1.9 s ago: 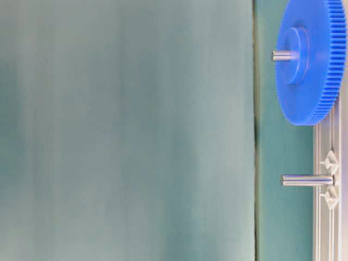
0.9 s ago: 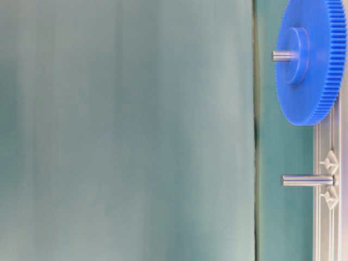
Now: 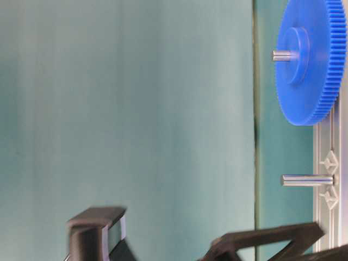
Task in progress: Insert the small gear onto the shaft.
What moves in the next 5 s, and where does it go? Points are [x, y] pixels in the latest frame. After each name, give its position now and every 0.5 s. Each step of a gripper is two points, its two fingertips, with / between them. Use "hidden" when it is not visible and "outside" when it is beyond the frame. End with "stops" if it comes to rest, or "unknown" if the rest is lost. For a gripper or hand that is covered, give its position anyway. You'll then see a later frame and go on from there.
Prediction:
black robot gripper: [347, 251]/[321, 229] [347, 220]/[347, 200] [347, 209]/[347, 195] [347, 211]/[347, 195] [347, 212]/[347, 196] [347, 215]/[347, 198] [347, 211]/[347, 196] [347, 204]/[344, 191] [346, 195]/[334, 184] [345, 186]/[324, 176] [310, 183]/[287, 173]

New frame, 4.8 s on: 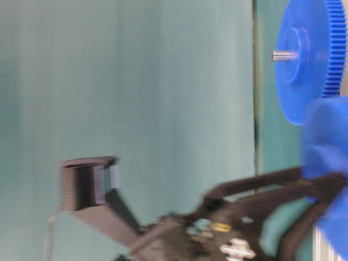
small blue gear: [338, 178] [264, 182] [216, 186] [236, 185] [265, 180] [284, 176] [283, 181] stops
black robot gripper: [345, 181]/[318, 172] [263, 185]/[244, 174] [210, 187]/[197, 177] [230, 184]/[217, 179] [261, 177]/[246, 172] [282, 170]/[265, 166] [282, 177]/[263, 173] [281, 176]/[263, 173] [281, 181]/[264, 177] [281, 186]/[264, 181] [281, 184]/[264, 180]

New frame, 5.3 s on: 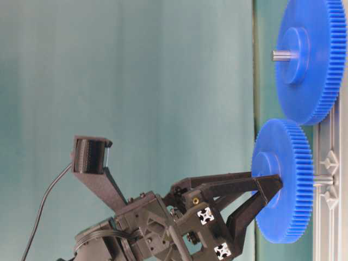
small blue gear: [283, 181] [283, 181] [283, 181] [286, 182] [300, 182] [309, 182] stops
black robot gripper: [281, 183]/[264, 178] [282, 184]/[264, 179] [282, 184]/[264, 180] [278, 191]/[259, 186] [262, 193]/[244, 189] [224, 217]/[219, 209] [170, 260]/[188, 244] outside outside outside outside

